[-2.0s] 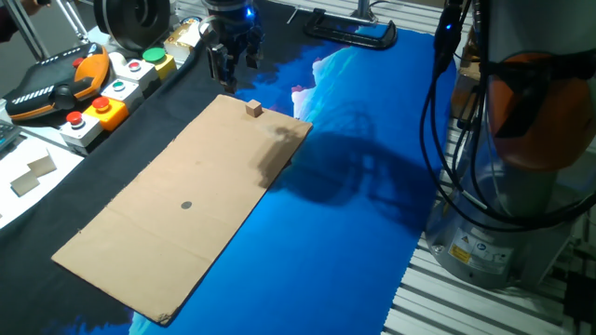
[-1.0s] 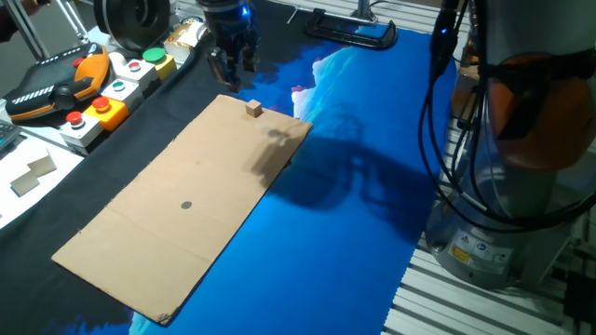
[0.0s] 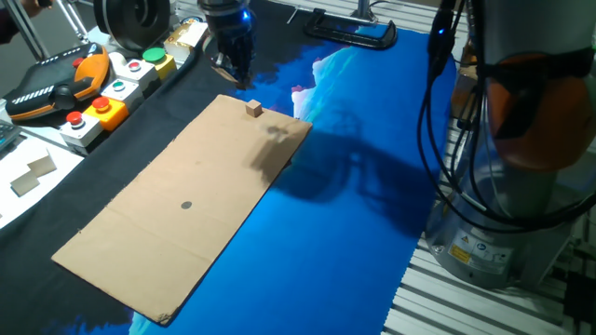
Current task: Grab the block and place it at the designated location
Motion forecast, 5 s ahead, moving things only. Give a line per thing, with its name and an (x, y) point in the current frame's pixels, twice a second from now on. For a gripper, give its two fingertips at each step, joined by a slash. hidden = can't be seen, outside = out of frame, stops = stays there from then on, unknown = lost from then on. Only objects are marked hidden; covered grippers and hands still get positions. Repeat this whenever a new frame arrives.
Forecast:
gripper: (244, 85)/(244, 85) (244, 91)/(244, 91) (246, 94)/(246, 94) (252, 95)/(252, 95) (256, 91)/(256, 91) (252, 92)/(252, 92) (254, 90)/(254, 90) (254, 90)/(254, 90) (252, 92)/(253, 91) (248, 99)/(259, 88) (245, 104)/(260, 90)

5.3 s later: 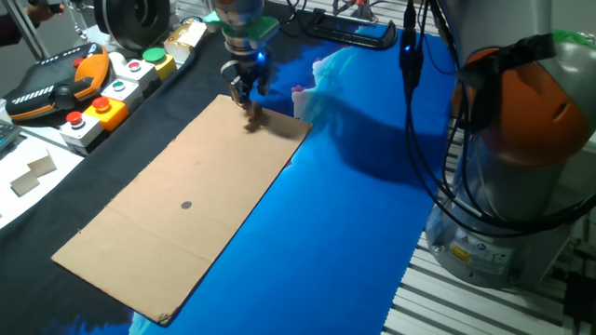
small wooden block: (253, 109) (253, 109) (253, 109) (251, 108) (249, 107) (243, 108) (238, 111) (234, 114) (230, 116) (226, 118) (222, 120)
gripper: (247, 109)/(261, 95) (246, 111)/(260, 98) (247, 112)/(260, 100) (250, 111)/(257, 104) (246, 108)/(253, 101) (239, 110)/(246, 103) (233, 114)/(240, 107) (228, 117)/(235, 109) (228, 117)/(235, 109) (227, 116)/(236, 109) (217, 120)/(226, 113)

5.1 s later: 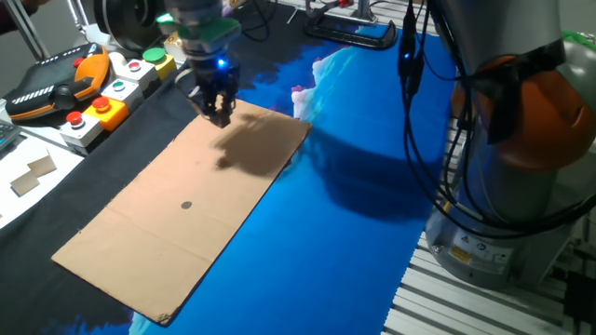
small wooden block: (221, 120) (206, 134) (198, 149) (191, 165) (185, 179) (183, 186) (185, 195) (185, 196) (186, 198) (187, 201) (185, 195)
gripper: (217, 120)/(226, 113) (202, 128)/(211, 121) (193, 153)/(202, 144) (182, 171)/(193, 162) (180, 179)/(190, 170) (177, 187)/(188, 178) (179, 196)/(189, 187) (179, 197)/(190, 189) (179, 199)/(190, 191) (178, 201)/(190, 193) (177, 195)/(189, 186)

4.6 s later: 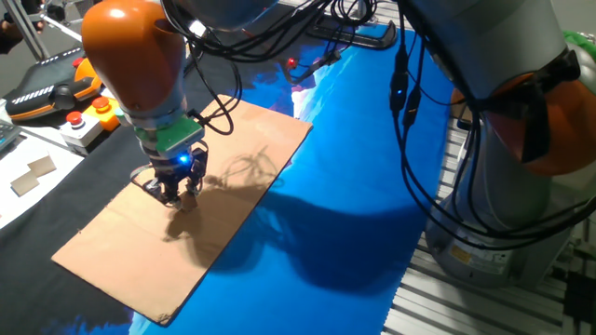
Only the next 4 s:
gripper: (178, 201)/(190, 193) (177, 195)/(189, 186) (177, 196)/(189, 188) (176, 198)/(190, 188) (174, 194)/(191, 183) (176, 174)/(193, 164) (192, 138)/(197, 135) (211, 113)/(211, 113) (221, 106)/(221, 106)

